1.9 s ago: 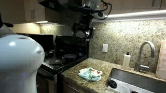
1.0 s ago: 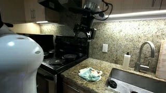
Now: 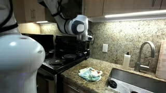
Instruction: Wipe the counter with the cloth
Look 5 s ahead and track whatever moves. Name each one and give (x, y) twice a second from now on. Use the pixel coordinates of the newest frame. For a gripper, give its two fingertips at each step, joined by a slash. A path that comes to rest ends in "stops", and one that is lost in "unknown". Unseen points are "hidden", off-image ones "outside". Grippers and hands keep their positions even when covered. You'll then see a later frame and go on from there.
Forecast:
teal and white cloth: (90, 74) (90, 74) (90, 74) (90, 74) (90, 74) (90, 74) (90, 74) (90, 74) (89, 74) (86, 73) (83, 73)
gripper: (86, 60)/(78, 57) (86, 63)/(80, 60) (95, 59)/(87, 57) (94, 63)/(86, 60) (95, 68)/(87, 65) (93, 71)/(86, 68) (97, 71)/(88, 69) (97, 74)/(89, 72) (95, 74)/(87, 72) (91, 73)/(87, 72) (87, 73)/(86, 72)

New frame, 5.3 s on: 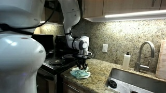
teal and white cloth: (80, 73) (74, 72) (76, 73) (82, 80) (95, 86) (93, 83) (83, 75) (77, 71) (80, 71) (90, 74) (91, 74)
gripper: (81, 71)/(80, 71) (75, 70)/(74, 70) (76, 72)/(75, 71) (84, 78)/(83, 78) (98, 85)/(97, 85) (93, 80)/(92, 80) (82, 73)/(81, 73) (77, 69)/(76, 69) (81, 70)/(81, 69) (94, 72)/(93, 72) (93, 72)/(92, 72)

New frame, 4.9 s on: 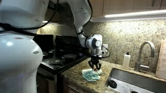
teal and white cloth: (92, 75) (87, 72) (82, 70) (79, 67) (84, 68) (90, 70) (94, 71) (89, 68) (81, 65) (82, 66) (87, 67)
gripper: (94, 72)/(93, 72) (89, 70)/(88, 70) (81, 68)/(81, 67) (76, 65)/(75, 64) (84, 65)/(83, 65) (95, 68)/(94, 68) (98, 69)/(97, 69) (89, 66)/(88, 66) (77, 64)/(76, 64) (79, 63)/(78, 63) (89, 65)/(89, 65)

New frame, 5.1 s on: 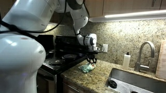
teal and white cloth: (87, 68) (95, 70) (97, 73) (91, 74) (84, 73) (81, 74) (77, 75) (79, 79) (89, 84) (101, 89) (115, 91)
gripper: (91, 66)/(90, 65) (100, 69)/(99, 69) (102, 74)/(101, 73) (92, 75)/(91, 75) (81, 73)/(80, 72) (75, 73)/(74, 73) (76, 76)/(75, 75) (82, 81)/(81, 80) (95, 84)/(94, 83) (109, 92)/(108, 91) outside

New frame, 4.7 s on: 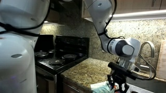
teal and white cloth: (104, 90) (119, 92) hidden hidden hidden hidden (116, 91) (120, 92) hidden hidden hidden
gripper: outside/(111, 92) outside outside outside outside/(111, 92) (105, 89)/(103, 88) outside outside outside outside outside

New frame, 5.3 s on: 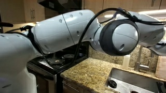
teal and white cloth: hidden hidden (119, 83) (108, 75) (98, 72) (95, 76) (96, 74) (95, 71) (93, 68) (91, 65) (86, 64)
gripper: outside (132, 90)/(130, 88) (117, 76)/(116, 75) (109, 68)/(108, 67) (98, 64)/(97, 64) (99, 72)/(98, 72) (97, 72)/(96, 71) (100, 65)/(99, 65) (97, 64)/(96, 64) (89, 62)/(88, 61) (81, 61)/(81, 61)

